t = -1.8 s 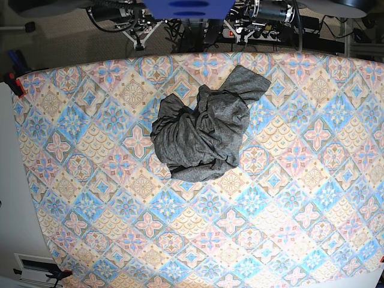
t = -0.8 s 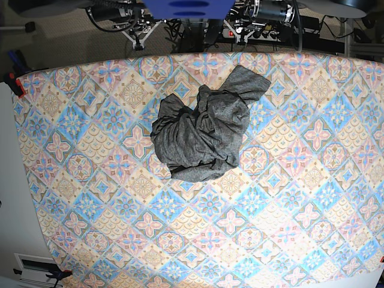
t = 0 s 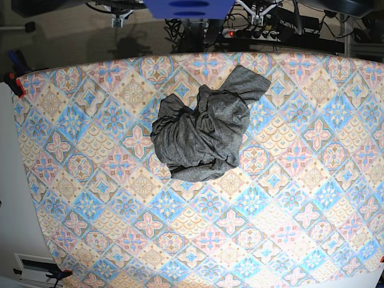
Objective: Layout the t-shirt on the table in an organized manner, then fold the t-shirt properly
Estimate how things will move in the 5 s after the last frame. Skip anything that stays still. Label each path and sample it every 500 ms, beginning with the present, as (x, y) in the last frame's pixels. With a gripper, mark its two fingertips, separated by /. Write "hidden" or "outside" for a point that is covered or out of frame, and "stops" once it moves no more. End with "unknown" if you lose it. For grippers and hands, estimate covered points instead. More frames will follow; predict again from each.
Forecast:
grey long-sleeved t-shirt: (205, 128) (205, 128) (205, 128) (205, 128) (205, 128) (205, 128) (205, 128) (205, 128) (204, 128) (202, 128) (185, 128)
robot's left gripper: (249, 18)/(249, 18) (255, 15)/(254, 15) (277, 38)/(276, 38) (294, 64)/(293, 64) (298, 84)/(293, 84) (306, 84)/(296, 84) stops
robot's right gripper: (126, 13)/(126, 13) (113, 8)/(113, 8) (95, 20)/(95, 20) (100, 38)/(99, 38) (137, 63)/(122, 65) (186, 88)/(172, 94) (208, 110)/(194, 117) (204, 101)/(192, 108) (202, 92)/(190, 98) (192, 105)/(192, 105) (135, 121)/(134, 121)

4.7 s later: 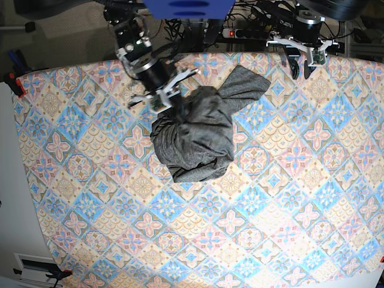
grey long-sleeved t-shirt: (200, 128) (175, 128) (132, 139) (120, 142) (124, 142) (122, 142) (119, 143) (119, 143) (125, 147) (140, 159) (151, 168)
robot's left gripper: (306, 82)/(295, 82) (305, 82)/(295, 82) (305, 82)/(295, 82) (302, 81)/(291, 81) (273, 98)/(262, 95) (231, 150)/(220, 145) (196, 171)/(183, 162) (169, 162)/(160, 151) (171, 154)/(171, 154) (182, 224)/(182, 223) (213, 192)/(212, 192)
robot's right gripper: (181, 116)/(180, 116) (100, 127)/(99, 127) (43, 172)/(43, 172) (32, 172)/(30, 170) (52, 166)/(39, 163) (72, 145)/(59, 145) (87, 128)/(74, 127) (90, 119)/(77, 118) (79, 116)/(66, 114) (79, 116)/(67, 114) (79, 122)/(66, 120)

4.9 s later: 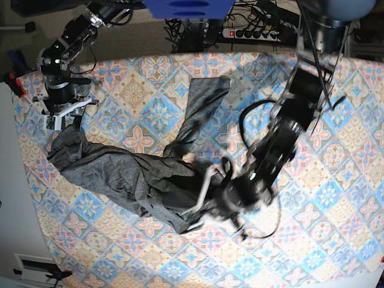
grey long-sleeved t-shirt: (146, 171) (171, 158) (172, 158) (172, 158) (173, 159) (174, 160) (171, 157) (165, 153) (160, 148) (158, 145) (157, 145)
robot's left gripper: (196, 209)/(196, 208) (254, 137)/(254, 137) (256, 146)/(238, 131) (253, 138)/(236, 124) (252, 136)/(235, 122) (252, 135)/(235, 120) (252, 135)/(235, 120) (252, 135)/(235, 121) (243, 184)/(224, 169) (182, 197)/(169, 181) (182, 194)/(167, 182)
robot's right gripper: (79, 122)/(66, 120) (77, 132)/(65, 130) (88, 135)/(75, 134) (107, 140)/(95, 139) (116, 139)/(105, 138) (110, 156)/(103, 156) (74, 158)/(73, 158) (71, 113)/(71, 113) (54, 105)/(54, 105) (54, 105)/(54, 105) (56, 97)/(55, 97)

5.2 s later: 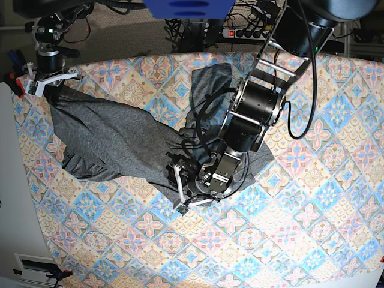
grey long-sleeved t-shirt: (157, 145) (157, 145) (159, 150) (155, 147) (160, 139) (157, 137) (155, 134) stops
robot's left gripper: (183, 190)/(169, 179) (172, 189)/(171, 189) (151, 230)/(150, 229) (219, 206)/(218, 205) (249, 122)/(247, 122) (256, 87)/(255, 86) (266, 92)/(256, 88) (263, 133)/(244, 125) (261, 177)/(243, 169) (235, 170)/(219, 164) (211, 162)/(206, 160)
robot's right gripper: (56, 97)/(56, 97) (56, 96)/(56, 96) (56, 97)/(56, 97) (54, 113)/(54, 113) (55, 114)/(55, 114) (57, 108)/(56, 108) (61, 102)/(61, 102) (60, 102)/(60, 102) (61, 99)/(61, 99) stops

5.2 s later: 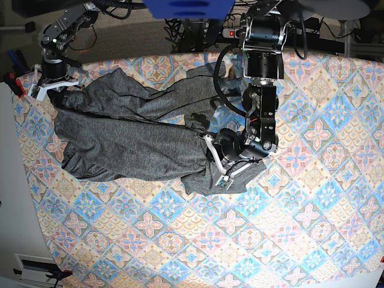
grey long-sleeved t-shirt: (153, 133) (155, 131) (165, 126) (171, 122) (168, 127) (163, 156) (164, 196) (161, 216) (168, 220) (183, 197) (181, 169)
robot's left gripper: (210, 161)/(209, 161) (226, 153)/(225, 153) (251, 92)/(251, 92) (257, 73)/(257, 73) (252, 107)/(251, 107) (269, 204)/(269, 204) (271, 272)/(271, 272) outside outside (284, 232)/(283, 232) (272, 130)/(271, 130)
robot's right gripper: (61, 99)/(61, 99) (61, 99)/(60, 99) (62, 99)/(61, 99) (62, 100)/(62, 100) (75, 111)/(75, 111) (46, 170)/(46, 170) (40, 234)/(40, 234) (33, 276)/(33, 276) (30, 287)/(30, 287) (51, 205)/(51, 205) (81, 125)/(81, 124)

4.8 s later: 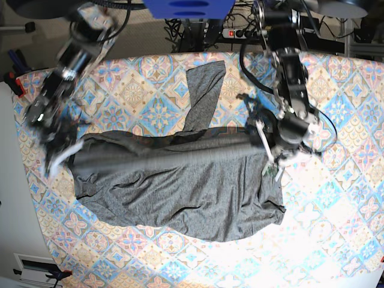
grey long-sleeved t-shirt: (183, 174) (179, 161) (175, 148) (174, 144) (173, 144) (173, 142) (173, 142) (173, 142) (173, 142) (173, 142) (175, 134)
robot's left gripper: (275, 158)/(274, 158) (265, 102)/(265, 102) (265, 84)/(264, 84) (269, 77)/(268, 76) (272, 79)/(251, 68) (265, 101)/(243, 90) (268, 130)/(246, 120) (268, 121)/(247, 112) (250, 110)/(246, 108) (266, 101)/(265, 101) (292, 80)/(291, 80)
robot's right gripper: (70, 159)/(70, 159) (69, 108)/(69, 108) (55, 93)/(55, 92) (56, 89)/(56, 89) stops

